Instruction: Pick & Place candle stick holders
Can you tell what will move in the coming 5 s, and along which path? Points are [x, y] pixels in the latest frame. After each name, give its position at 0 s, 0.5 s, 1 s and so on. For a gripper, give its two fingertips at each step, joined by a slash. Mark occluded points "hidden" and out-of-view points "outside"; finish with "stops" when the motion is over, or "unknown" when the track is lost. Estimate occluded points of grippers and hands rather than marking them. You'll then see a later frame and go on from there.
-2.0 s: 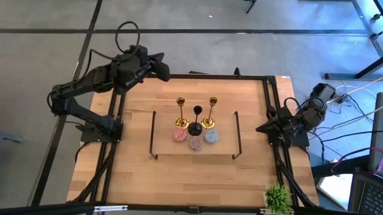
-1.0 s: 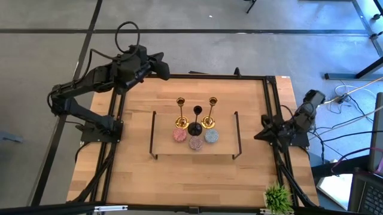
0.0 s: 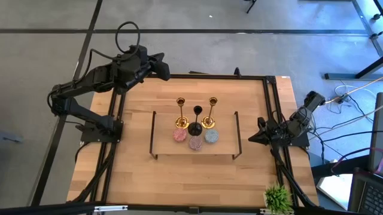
robot's left gripper: [163, 54]/[163, 54] [163, 54]/[163, 54] [164, 55]/[164, 55] [164, 55]/[164, 55] [164, 55]/[164, 55] [163, 55]/[164, 55] [163, 55]/[163, 55] [164, 56]/[164, 56] [170, 63]/[170, 63] [169, 76]/[169, 76] [149, 84]/[149, 84]
robot's right gripper: [249, 139]/[249, 139] [249, 140]/[249, 140] [249, 146]/[249, 145] [247, 143]/[247, 143] [243, 134]/[243, 134] [242, 130]/[242, 130] [241, 126]/[241, 126] stops

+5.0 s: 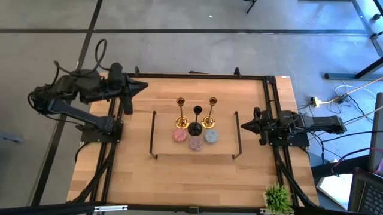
robot's left gripper: [149, 84]/[149, 84] [145, 101]/[145, 101] [144, 109]/[144, 109] [143, 112]/[143, 112] [146, 119]/[146, 119] [146, 122]/[146, 122] [149, 130]/[149, 130] stops

